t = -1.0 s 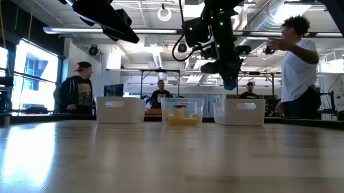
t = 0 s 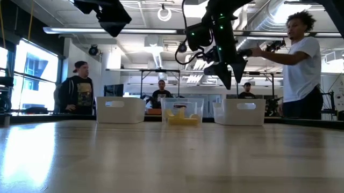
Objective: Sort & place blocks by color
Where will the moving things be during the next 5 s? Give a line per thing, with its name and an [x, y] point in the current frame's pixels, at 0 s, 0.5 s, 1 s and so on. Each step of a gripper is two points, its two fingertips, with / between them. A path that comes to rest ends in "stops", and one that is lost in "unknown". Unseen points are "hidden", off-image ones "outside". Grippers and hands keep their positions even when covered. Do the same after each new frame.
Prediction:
robot's left gripper: [130, 21]/[117, 5] [106, 18]/[91, 1] [83, 23]/[65, 7] [76, 28]/[57, 15] [77, 32]/[59, 20] [77, 38]/[58, 27] [76, 46]/[57, 36] [77, 50]/[59, 42] [88, 54]/[76, 50] [89, 55]/[79, 52] [89, 55]/[79, 51]
robot's right gripper: [230, 89]/[238, 84] [225, 89]/[233, 83] [215, 85]/[222, 80] [209, 59]/[214, 58] [220, 42]/[224, 49] [234, 34]/[233, 45] [246, 47]/[243, 59] [250, 45]/[247, 56] [256, 42]/[253, 51] [260, 51]/[257, 60] [260, 53]/[257, 62]

